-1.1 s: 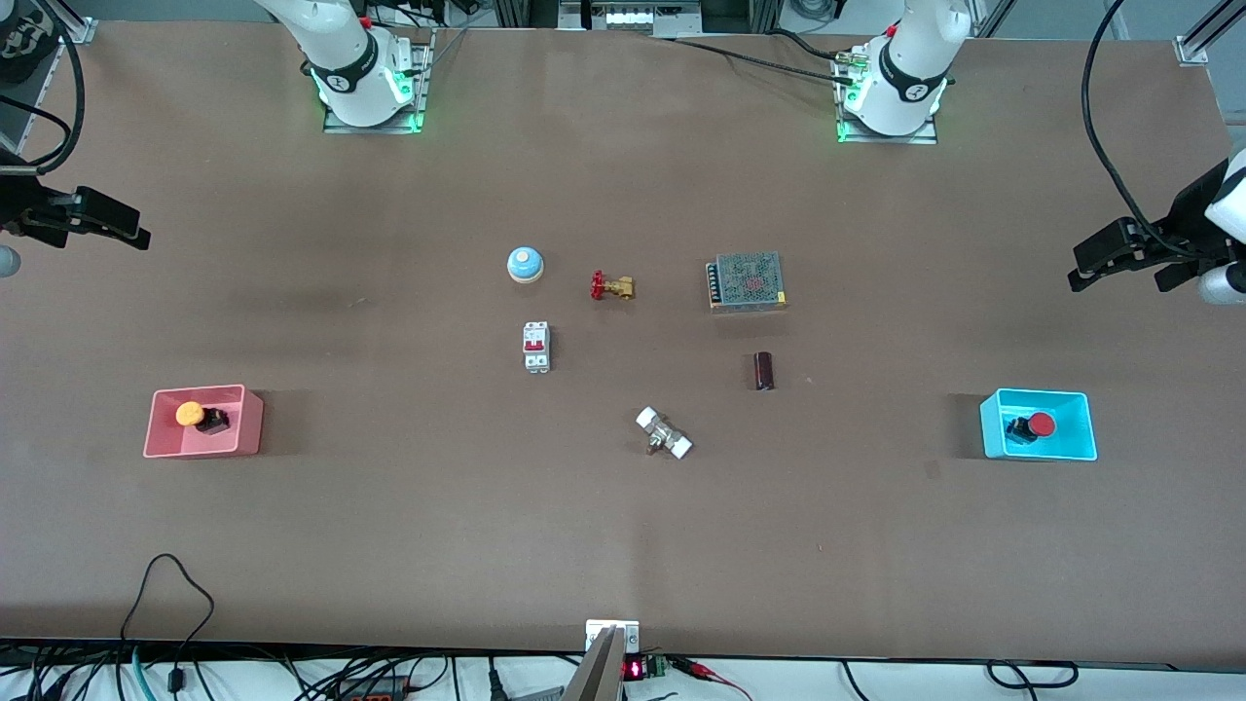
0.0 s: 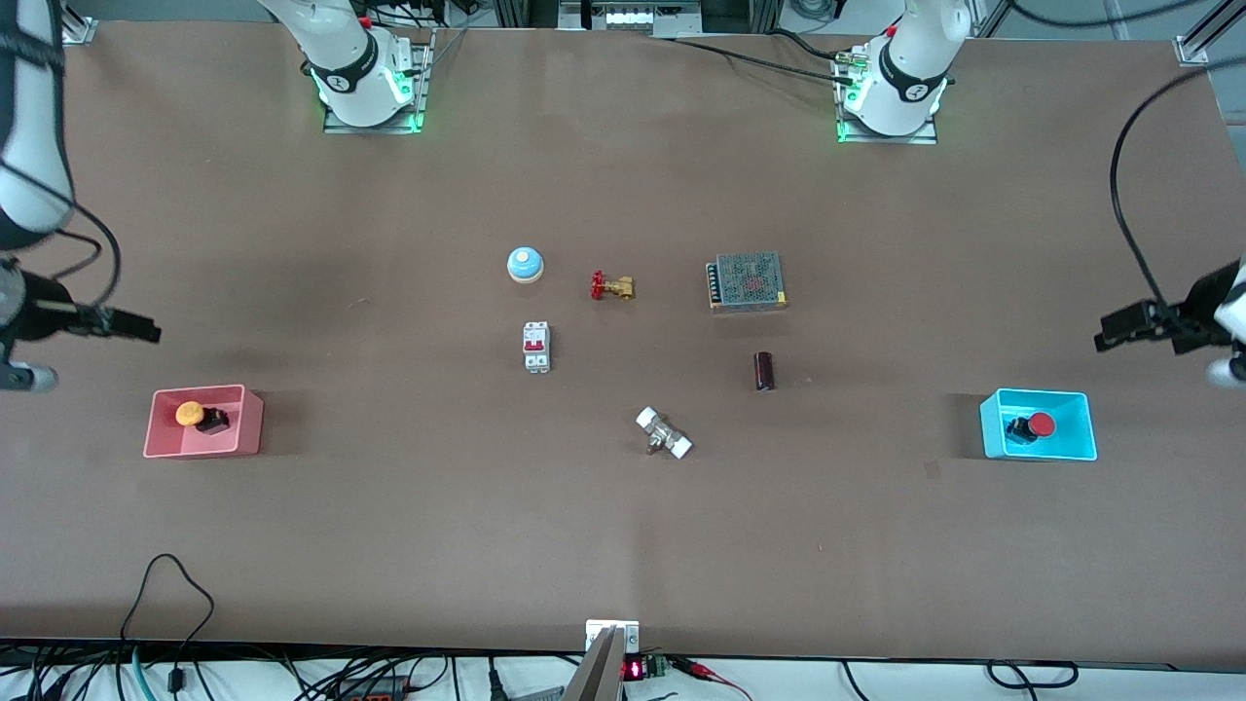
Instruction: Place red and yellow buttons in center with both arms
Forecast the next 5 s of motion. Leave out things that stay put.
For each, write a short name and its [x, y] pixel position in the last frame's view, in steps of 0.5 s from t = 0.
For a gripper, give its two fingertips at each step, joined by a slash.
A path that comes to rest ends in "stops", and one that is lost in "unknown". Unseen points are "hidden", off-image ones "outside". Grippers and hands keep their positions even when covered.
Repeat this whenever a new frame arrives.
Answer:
yellow push button: [200, 417] [200, 417] [200, 417] [200, 417] [200, 417] [200, 417] [199, 417] [189, 418] [175, 421] [266, 410] [375, 397]
red push button: [1032, 426] [1032, 426] [1032, 426] [1032, 426] [1036, 426] [1057, 421] [1044, 415] [968, 408] [884, 405] [858, 404] [843, 403]
robot's left gripper: [1099, 345]/[1171, 348] [1057, 395]/[1117, 398] [1025, 413]/[1080, 415] [1011, 419]/[1062, 422] [1020, 421]/[1046, 423] [1037, 425]/[1059, 426] [1051, 403]/[1075, 405] [955, 399]/[977, 397] [867, 399]/[888, 396] [832, 400]/[852, 396] [825, 402]/[856, 395]
robot's right gripper: [89, 328]/[153, 334] [141, 378]/[199, 382] [148, 405]/[205, 405] [159, 410]/[214, 409] [166, 413]/[221, 412] [170, 413]/[222, 411] [185, 413]/[218, 412] [188, 415]/[212, 415] [148, 419]/[174, 418] [211, 407]/[238, 405] [382, 394]/[407, 394]

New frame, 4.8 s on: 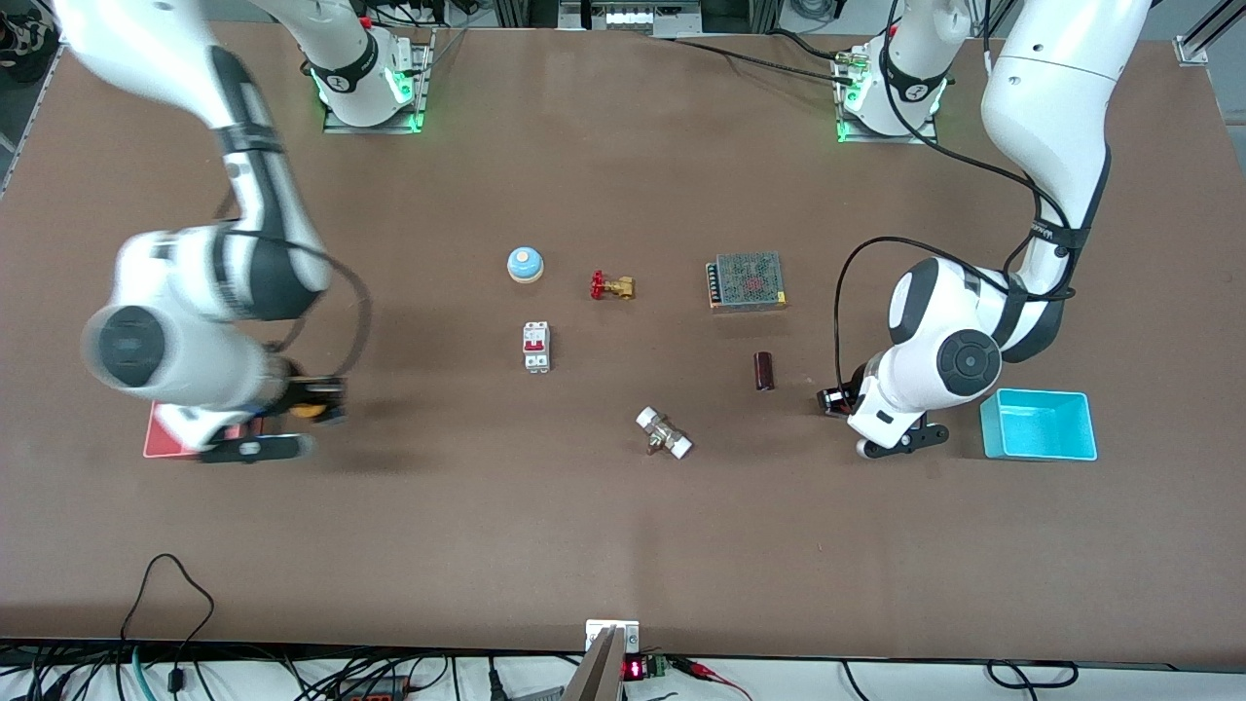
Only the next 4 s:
yellow push button: [317, 403] [446, 390] [444, 393] stops
robot's left gripper: [829, 399]/[850, 394] [826, 412]/[875, 401] [877, 407]/[933, 394] [960, 370]/[1024, 364] [1017, 320]/[1089, 322] [1059, 289]/[1137, 294] [1071, 260]/[1152, 265] stops
robot's right gripper: [312, 402]/[338, 401] [426, 387]/[449, 388] [424, 387]/[447, 389] [434, 392]/[456, 396] [429, 397]/[471, 407] [352, 365]/[414, 381] [243, 344]/[312, 357] [99, 336]/[172, 341] [56, 302]/[133, 304]

